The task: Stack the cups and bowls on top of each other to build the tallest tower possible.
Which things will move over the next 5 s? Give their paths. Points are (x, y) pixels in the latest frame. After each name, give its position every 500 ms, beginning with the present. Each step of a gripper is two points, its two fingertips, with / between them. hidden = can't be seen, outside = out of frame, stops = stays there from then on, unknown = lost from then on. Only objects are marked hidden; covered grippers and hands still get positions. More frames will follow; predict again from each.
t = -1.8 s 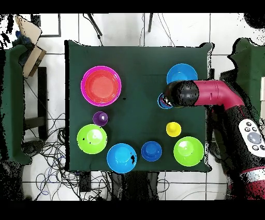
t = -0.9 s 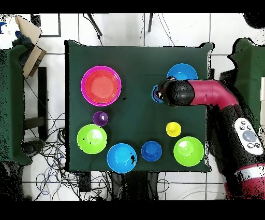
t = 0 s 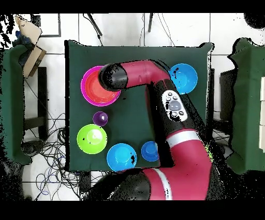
small light blue cup: hidden hidden hidden (109, 87) (108, 88) (107, 90) (109, 89) (113, 88) (113, 87) (110, 89) (107, 92)
gripper: (114, 71)/(114, 71) (110, 66)/(110, 66) (117, 71)/(117, 71) (117, 80)/(117, 80) (113, 88)/(113, 88) (113, 88)/(113, 88) (115, 87)/(115, 87) (121, 85)/(121, 85) (122, 85)/(122, 85) (117, 85)/(117, 85) (113, 91)/(114, 91)

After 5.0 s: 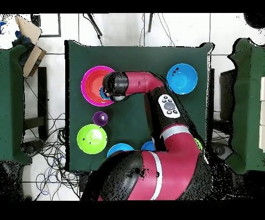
small light blue cup: (107, 92) (105, 88) stops
gripper: (113, 91)/(114, 91) (104, 90)/(111, 88) (101, 84)/(109, 82) (107, 79)/(115, 77) (127, 78)/(135, 76) (153, 83)/(161, 80) (172, 83)/(179, 78) (175, 75)/(182, 70) (173, 73)/(180, 68) (173, 74)/(180, 69) (168, 78)/(175, 73)

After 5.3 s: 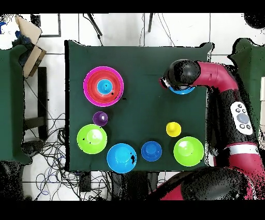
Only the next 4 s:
light blue bowl: (182, 79) (182, 79) (182, 79) (177, 79) (170, 82) (170, 82) (176, 80) (179, 77) (179, 76)
gripper: (164, 82)/(171, 77) (162, 84)/(168, 79) (162, 85)/(168, 80) (158, 88)/(164, 83) (152, 91)/(158, 86) (154, 91)/(159, 86) (159, 91)/(165, 86) (161, 90)/(166, 84) (150, 93)/(155, 86)

